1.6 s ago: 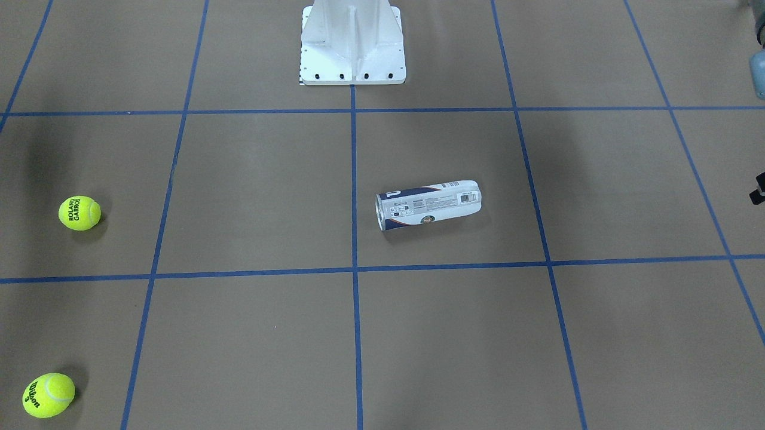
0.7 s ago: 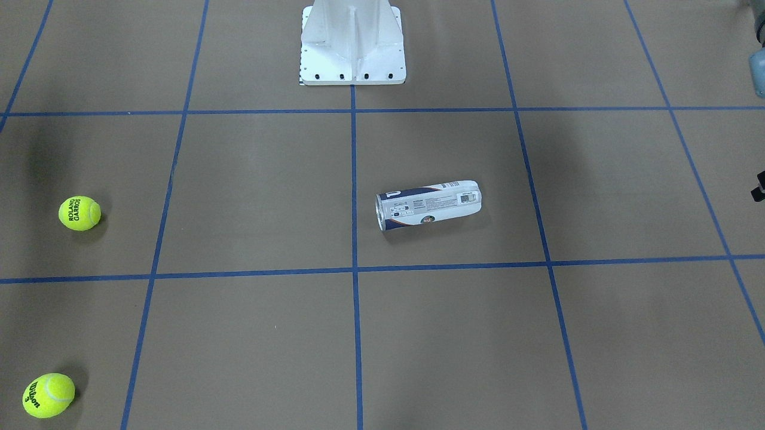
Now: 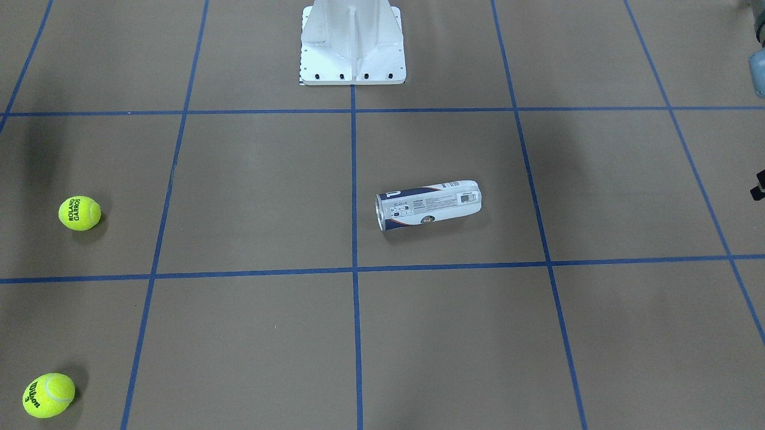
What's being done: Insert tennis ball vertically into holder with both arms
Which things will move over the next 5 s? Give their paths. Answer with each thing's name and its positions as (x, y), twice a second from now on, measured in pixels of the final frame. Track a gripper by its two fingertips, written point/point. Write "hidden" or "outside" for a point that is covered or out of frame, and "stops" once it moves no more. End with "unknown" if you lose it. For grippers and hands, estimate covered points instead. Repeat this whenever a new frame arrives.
robot's left gripper: outside/(755, 197) outside/(754, 198) outside/(747, 196) (718, 187)/(674, 181) (549, 179)/(505, 164) (442, 186)/(404, 160) (397, 204)/(367, 172) (391, 218)/(373, 183) (389, 223)/(377, 188) (382, 230)/(371, 195) (384, 231)/(375, 195)

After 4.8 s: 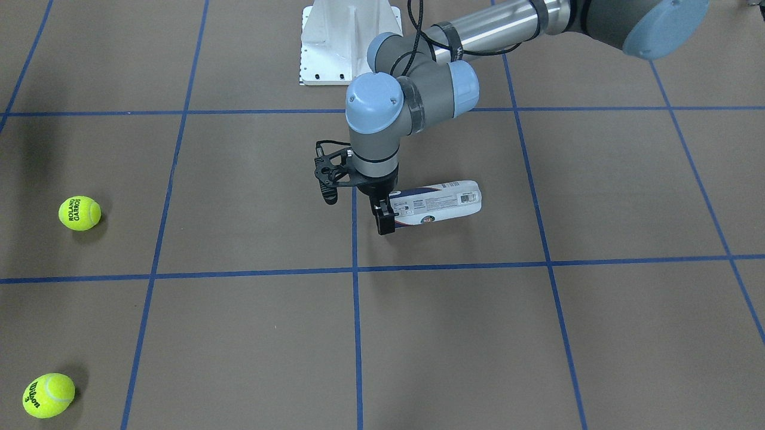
white tennis ball can: (428, 205) (428, 205) (428, 205) (428, 205) (428, 205) (428, 205) (427, 204) (423, 203) (396, 202) (369, 201) (343, 199)
robot's left gripper: (383, 231)/(373, 195) (385, 232)/(376, 196) (388, 231)/(379, 195) (389, 231)/(381, 195) (389, 231)/(380, 195) (389, 229)/(381, 197) (389, 228)/(382, 199) (380, 229)/(373, 199) (356, 232)/(344, 199) (341, 216)/(320, 180) (342, 208)/(319, 172)

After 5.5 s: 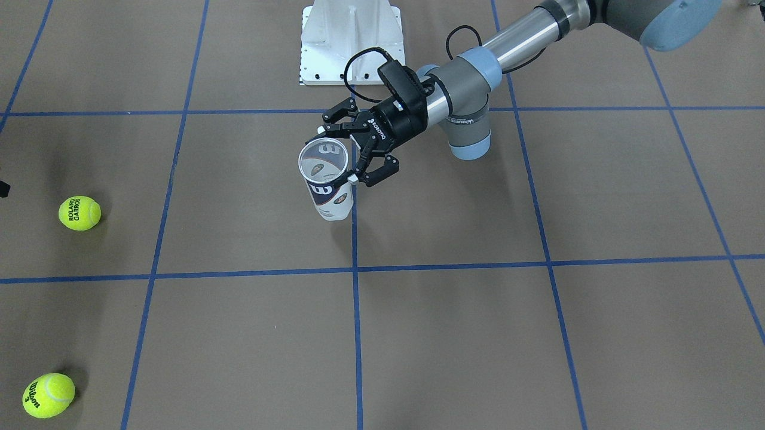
white tennis ball can: (326, 179) (326, 178) (326, 176) (330, 177) (337, 180) (344, 182) stops
yellow Roland Garros tennis ball: (79, 213) (79, 213) (79, 213) (89, 212) (109, 210) (129, 208) (195, 191) (245, 176) (282, 164) (314, 153) (321, 150)
robot's left gripper: (331, 184)/(309, 149) (331, 180)/(308, 146) (331, 180)/(308, 146) (331, 180)/(309, 146) (338, 182)/(316, 149) (350, 185)/(328, 152) (354, 189)/(331, 156) (353, 188)/(331, 156) (351, 186)/(329, 154) stops
robot's right gripper: (12, 193)/outside (76, 206)/(27, 209) (93, 214)/(47, 218) (103, 215)/(60, 219) (105, 215)/(74, 218) (143, 210)/(112, 212) (217, 198)/(184, 197) (283, 175)/(248, 174) (319, 165)/(283, 163) (340, 160)/(304, 158) (346, 158)/(310, 155)

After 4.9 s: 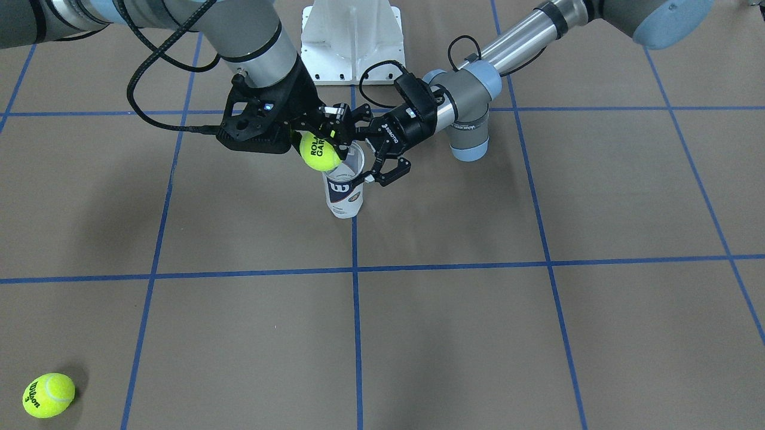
yellow Roland Garros tennis ball: (320, 150) (326, 149) (332, 148) (338, 155) (343, 171) (345, 188) (345, 197) stops
robot's right gripper: (345, 158)/(310, 155) (351, 157)/(316, 154) (355, 156)/(320, 153) (357, 158)/(322, 155) (364, 156)/(315, 153) (327, 179)/(279, 173) (219, 258)/(169, 247) (130, 341)/(84, 319) (63, 386)/(12, 368) (56, 410)/(7, 392) (71, 407)/(23, 389)

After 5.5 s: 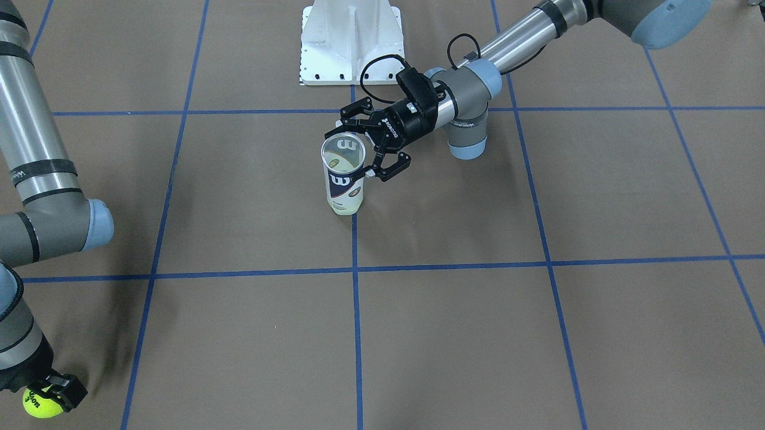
yellow Wilson tennis ball: (49, 395) (57, 387) (66, 379) (97, 343) (198, 224) (267, 162) (315, 137) (333, 134) (337, 141) (341, 148) (341, 150)
robot's right gripper: (69, 407)/(20, 388) (68, 410)/(23, 393) (69, 411)/(34, 398) (110, 361)/(75, 344) (219, 226)/(187, 209) (308, 164)/(275, 149) (344, 145)/(311, 133) (355, 149)/(322, 138) (360, 155)/(327, 145) (364, 152)/(319, 139) (360, 153)/(314, 140)

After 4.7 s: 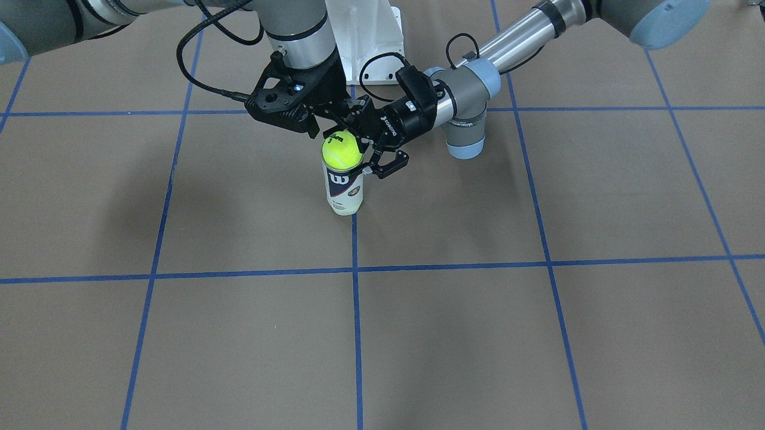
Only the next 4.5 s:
yellow Wilson tennis ball: (342, 150) (340, 150) (339, 149) (340, 149) (341, 150) (341, 160) (342, 170) stops
robot's left gripper: (346, 174)/(324, 138) (347, 173)/(323, 133) (347, 170)/(322, 130) (347, 161)/(322, 120) (367, 159)/(342, 118) (374, 158)/(350, 116) (374, 156)/(349, 114) (407, 144)/(381, 101) (493, 198)/(454, 160) (583, 277)/(532, 250)
robot's right gripper: (363, 152)/(317, 138) (359, 154)/(312, 140) (355, 156)/(309, 142) (359, 156)/(313, 142) (371, 152)/(325, 140) (383, 158)/(339, 148) (383, 156)/(338, 145) (340, 169)/(295, 156) (232, 193)/(187, 182) (126, 230)/(74, 223)

